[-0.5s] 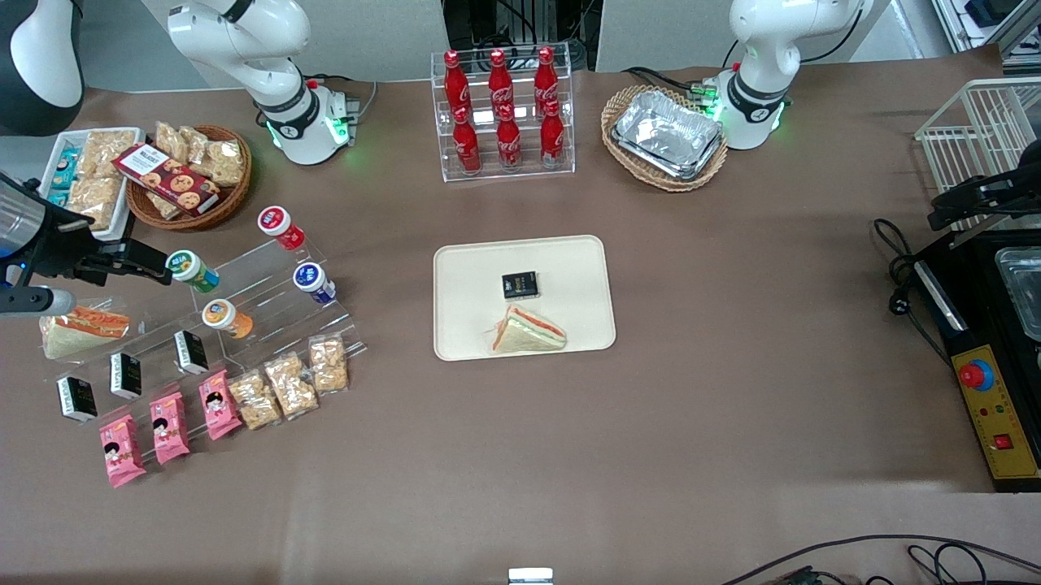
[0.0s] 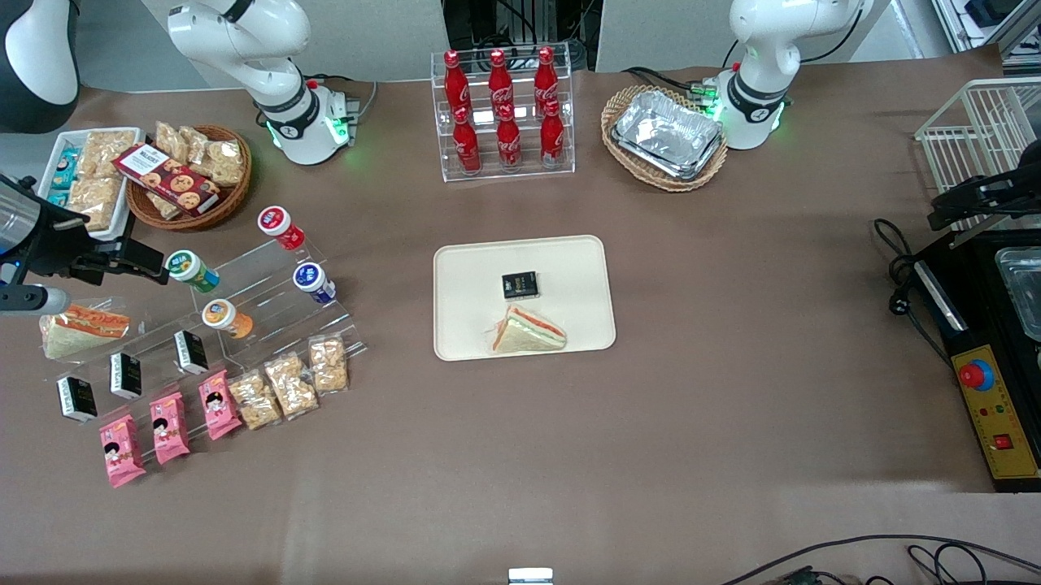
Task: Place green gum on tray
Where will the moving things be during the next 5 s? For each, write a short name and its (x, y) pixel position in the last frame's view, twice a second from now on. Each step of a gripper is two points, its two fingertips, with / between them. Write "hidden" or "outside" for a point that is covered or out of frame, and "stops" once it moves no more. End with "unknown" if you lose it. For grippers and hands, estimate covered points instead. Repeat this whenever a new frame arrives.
green gum bottle: (192, 270) (192, 270) (192, 270) (192, 270) (192, 270) (192, 270) (192, 270) (192, 270) (177, 269) (185, 251) (293, 238)
gripper: (106, 279)/(165, 278) (110, 267)/(169, 266) (97, 245)/(156, 240) (94, 244)/(149, 230) (123, 267)/(173, 252) (145, 273)/(192, 258) (162, 276)/(206, 262) (173, 277)/(201, 267) (154, 273)/(183, 263) (159, 251)/(192, 242) (270, 232)/(302, 227)

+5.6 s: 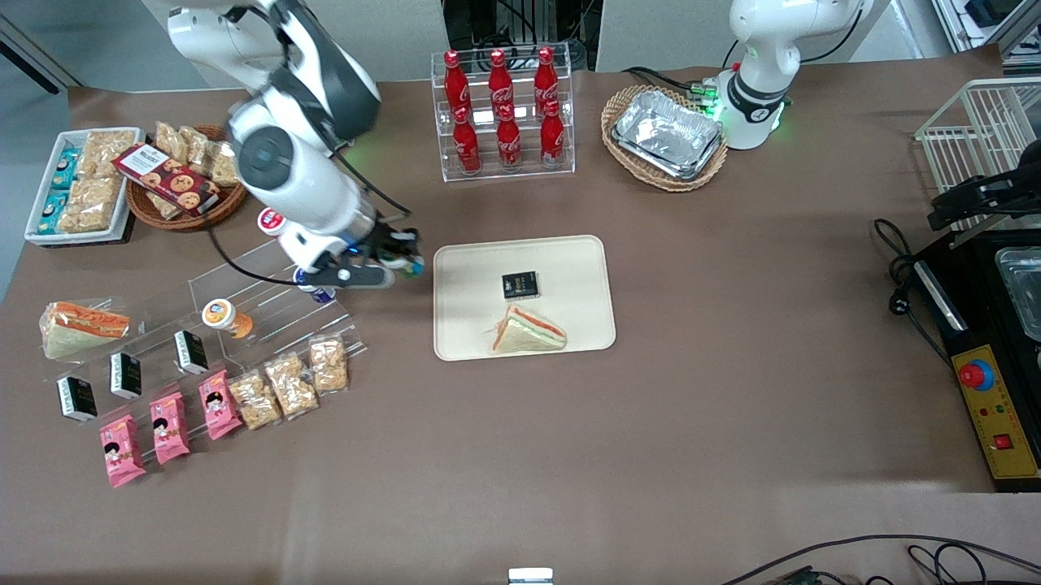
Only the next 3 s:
green gum bottle: (403, 263) (448, 283) (461, 281) (464, 275) stops
gripper: (383, 258)/(412, 257) (430, 274)/(457, 275) (446, 278)/(472, 279) (450, 274)/(476, 274) (443, 274)/(483, 276) (391, 295)/(436, 297) (291, 288)/(342, 286)

